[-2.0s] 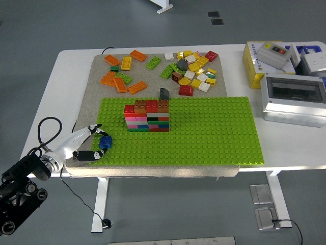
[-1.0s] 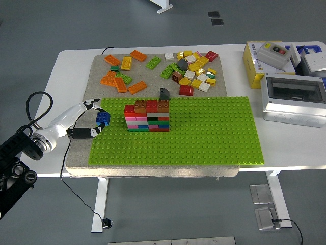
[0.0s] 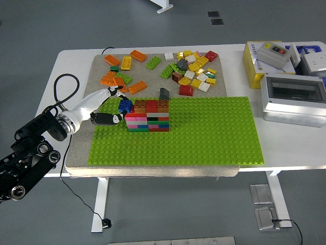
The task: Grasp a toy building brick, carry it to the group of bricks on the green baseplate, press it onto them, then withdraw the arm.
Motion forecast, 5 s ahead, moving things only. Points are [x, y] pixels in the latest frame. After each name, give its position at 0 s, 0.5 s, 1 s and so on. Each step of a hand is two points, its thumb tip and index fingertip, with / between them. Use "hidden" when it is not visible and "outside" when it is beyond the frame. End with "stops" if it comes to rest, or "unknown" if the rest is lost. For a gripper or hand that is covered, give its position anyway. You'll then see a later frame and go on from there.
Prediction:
white and black robot hand: [125, 112]/[127, 100] [126, 112]/[128, 100] [127, 110]/[129, 99] [126, 110]/[128, 98] [129, 111]/[131, 100] [130, 110]/[133, 99] [132, 111]/[134, 100] [133, 112]/[134, 100] [133, 113]/[133, 100] stops

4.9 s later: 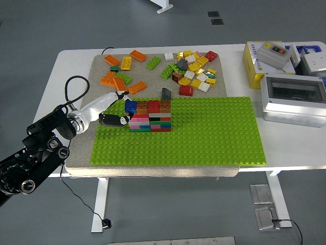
white and black robot hand: [132, 114]/[131, 101] [133, 114]/[131, 101] [133, 113]/[131, 101] [136, 115]/[135, 100] [134, 112]/[131, 95] [131, 111]/[127, 92] [132, 115]/[127, 96] [133, 118]/[128, 102] [133, 119]/[129, 103] [134, 115]/[129, 100] [130, 105]/[126, 87]

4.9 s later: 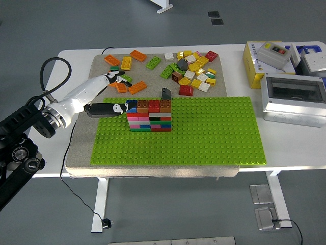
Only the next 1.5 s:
white and black robot hand: [135, 104]/[131, 85] [110, 110]/[105, 94] [99, 111]/[93, 98] [93, 113]/[88, 102]

